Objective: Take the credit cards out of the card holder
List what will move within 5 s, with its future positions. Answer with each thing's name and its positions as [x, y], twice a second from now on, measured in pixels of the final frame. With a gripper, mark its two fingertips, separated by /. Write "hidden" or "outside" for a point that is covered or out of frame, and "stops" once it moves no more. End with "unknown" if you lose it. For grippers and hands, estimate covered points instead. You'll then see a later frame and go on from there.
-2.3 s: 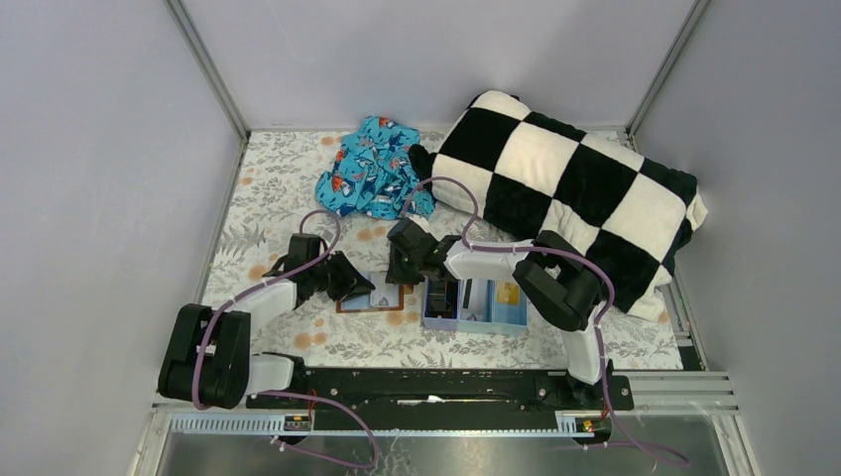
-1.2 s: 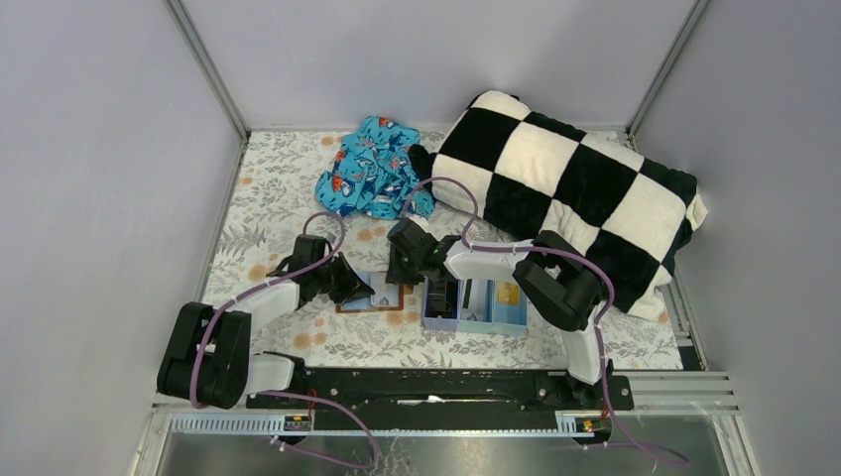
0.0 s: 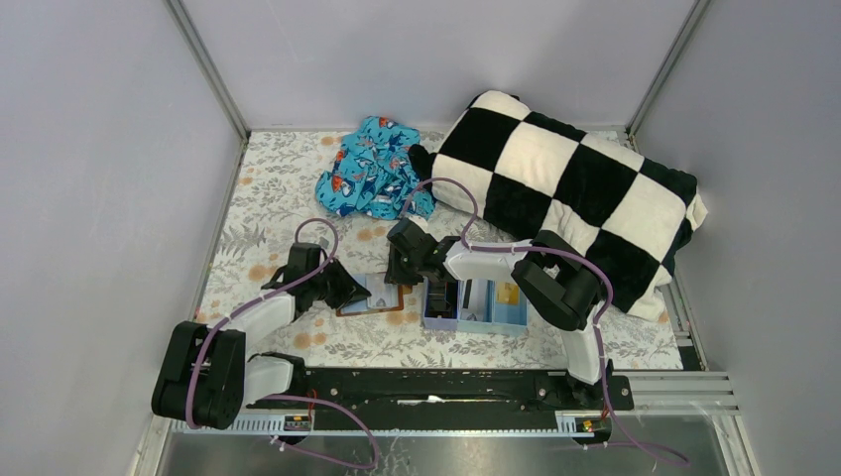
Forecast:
silver credit card: [381, 292] [377, 293] [373, 293] [371, 279] [371, 262] [376, 252] [382, 244] [424, 241] [478, 265] [480, 293] [480, 298]
robot's left gripper: [368, 295]/[370, 294] [366, 293]/[366, 293] [361, 296]/[361, 296] [351, 280]/[351, 280] [358, 264]/[358, 264] [371, 246]/[371, 246] [372, 243]/[372, 243] [353, 233]/[368, 229] [342, 246]/[364, 238] [343, 268]/[366, 257] [346, 290]/[369, 277]
robot's right gripper: [385, 279]/[392, 279] [385, 279]/[392, 279] [386, 279]/[393, 279] [386, 279]/[394, 278] [387, 254]/[411, 253] [380, 253]/[392, 254] [384, 251]/[384, 251] [438, 242]/[438, 242] [486, 278]/[486, 278] [477, 286]/[493, 287] [455, 267]/[472, 266]

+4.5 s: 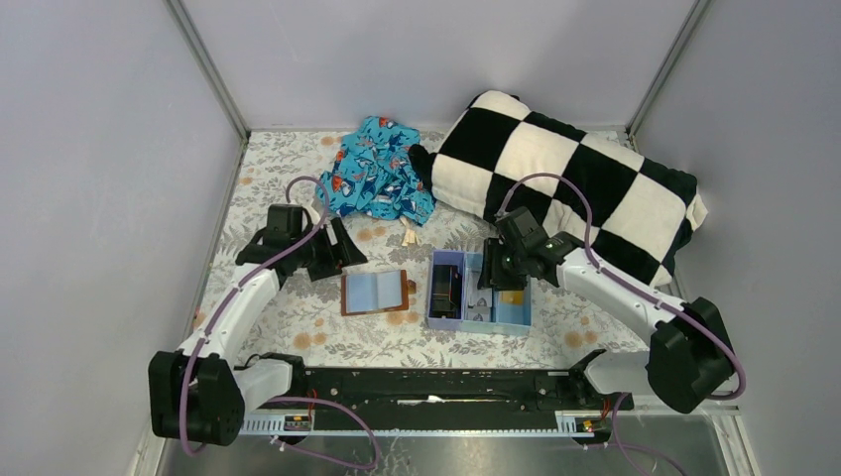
brown card holder: [374, 292] [374, 292] [377, 293] [366, 293] [351, 293] [344, 287] [344, 287] [343, 287] [343, 287] [343, 287] [350, 283]
robot's left gripper: [343, 269]/[366, 259] [346, 292]/[370, 280] [352, 298]/[372, 284] [346, 294]/[362, 280] [330, 292]/[346, 277] [318, 296]/[336, 278] [323, 292]/[340, 274] [317, 290]/[336, 270] [320, 292]/[339, 272] [337, 283]/[353, 264] [352, 275]/[364, 256]
robot's right gripper: [478, 285]/[494, 286] [448, 268]/[465, 266] [400, 280]/[415, 276] [397, 283]/[402, 282] [370, 272]/[370, 272] [364, 266]/[364, 266] [363, 266]/[363, 266] [363, 266]/[363, 266] [362, 266]/[362, 266] [362, 267]/[362, 267] [365, 268]/[373, 266]

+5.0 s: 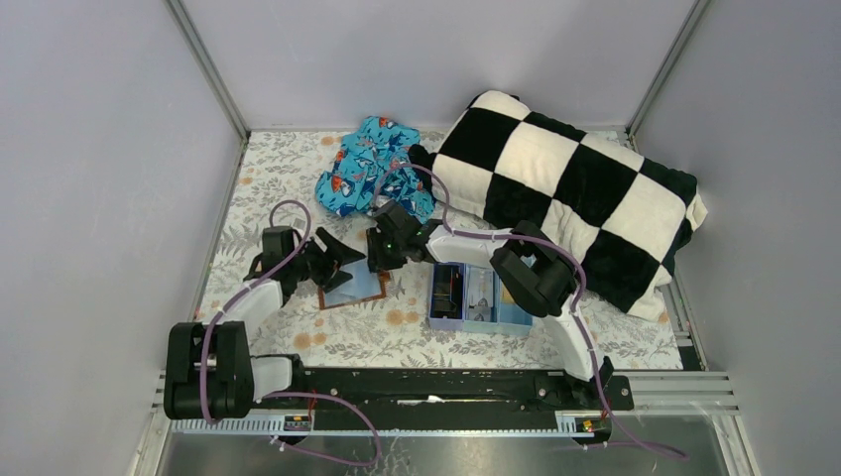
brown card holder: [351, 283] [364, 279] [366, 278] stops
robot's left gripper: [352, 274]/[364, 255] [344, 263]/[358, 244] [335, 283]/[352, 264] [335, 286]/[353, 267] [348, 279]/[365, 262] [358, 273]/[374, 256] [354, 279]/[372, 262] [349, 271]/[368, 254] stops
robot's right gripper: [366, 268]/[375, 266] [383, 260]/[403, 257] [392, 264]/[403, 262] [392, 265]/[402, 264] [391, 266]/[400, 265] [394, 264]/[402, 263] [392, 263]/[409, 261] [396, 245]/[413, 242] [390, 256]/[407, 253] [396, 263]/[407, 261] [391, 263]/[401, 262]

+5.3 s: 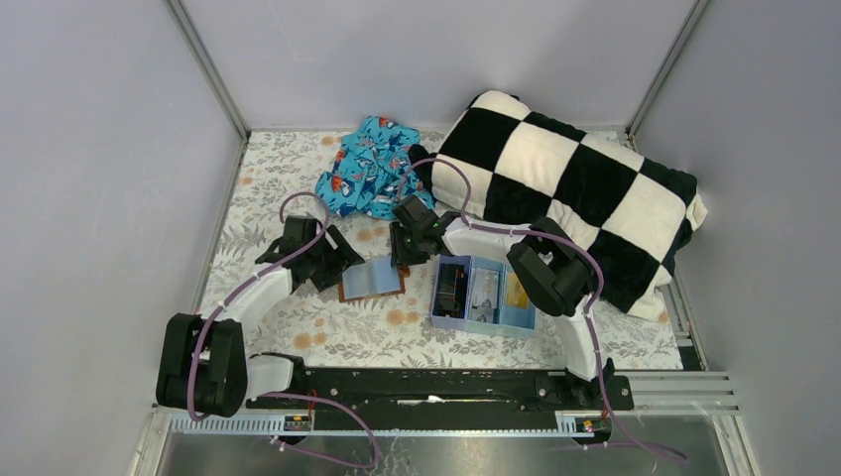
robot's left gripper: [342, 278]/[363, 260] [344, 283]/[364, 266] [352, 284]/[374, 268] [355, 285]/[376, 269] [358, 283]/[380, 267] [365, 272]/[387, 257] [365, 273]/[386, 259] [364, 273]/[381, 261] [345, 276]/[364, 265] [335, 277]/[354, 264] [351, 280]/[367, 267]
robot's right gripper: [391, 263]/[401, 262] [390, 263]/[401, 262] [390, 263]/[401, 262] [390, 263]/[401, 262] [387, 262]/[403, 260] [386, 262]/[410, 258] [392, 259]/[418, 256] [397, 248]/[423, 246] [394, 250]/[420, 248] [371, 270]/[394, 266] [370, 275]/[392, 272]

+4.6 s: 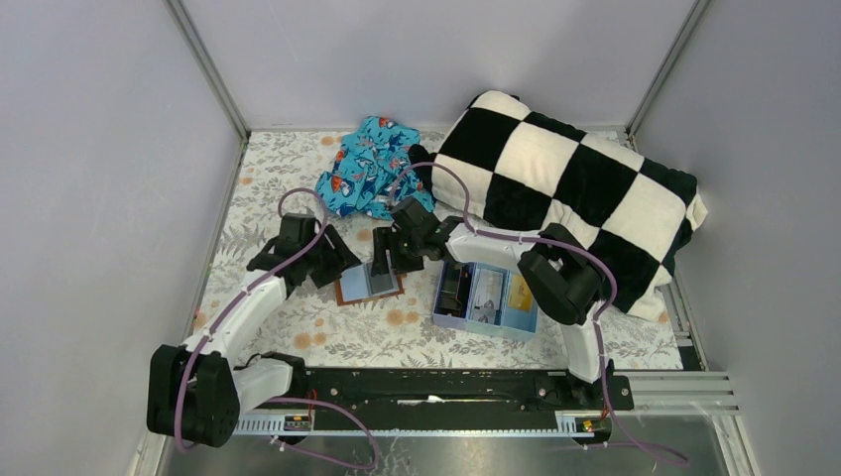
robot's left gripper: [342, 274]/[360, 261] [349, 282]/[366, 269] [349, 285]/[365, 272] [348, 283]/[364, 269] [340, 280]/[356, 264] [320, 284]/[334, 265] [318, 289]/[332, 270] [324, 286]/[337, 267] stops
robot's right gripper: [371, 273]/[393, 270] [369, 274]/[391, 272] [364, 274]/[385, 272] [357, 276]/[376, 277] [352, 274]/[369, 275] [344, 266]/[361, 267] [347, 269]/[364, 270] [359, 272]/[377, 273] [362, 274]/[380, 276] [360, 276]/[378, 278] [352, 270]/[369, 273]

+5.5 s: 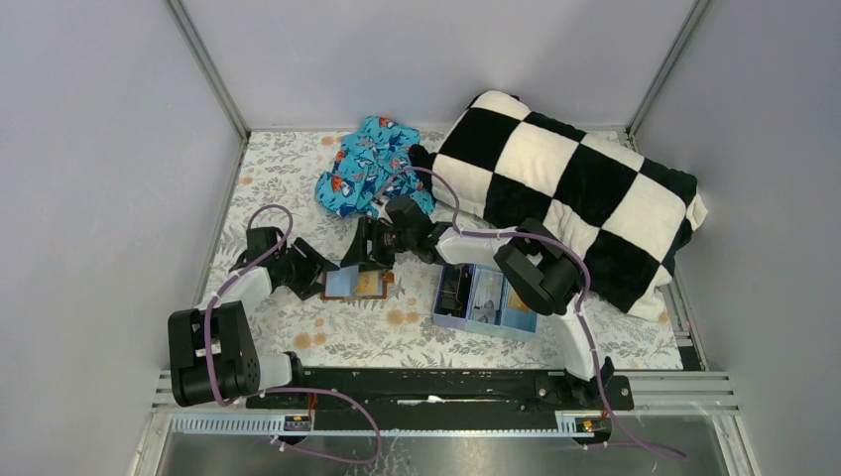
robot's left gripper: [326, 285]/[338, 268] [303, 257]/[316, 237] [308, 266]/[322, 247] [344, 269]/[356, 257] [349, 274]/[359, 263] [352, 275]/[361, 265] [354, 276]/[361, 268] [359, 278]/[364, 273] [362, 278]/[362, 278] [359, 278]/[359, 278] [343, 277]/[343, 277]
robot's right gripper: [340, 265]/[356, 268] [330, 270]/[346, 273] [342, 275]/[360, 277] [378, 267]/[386, 268] [377, 264]/[382, 265] stops

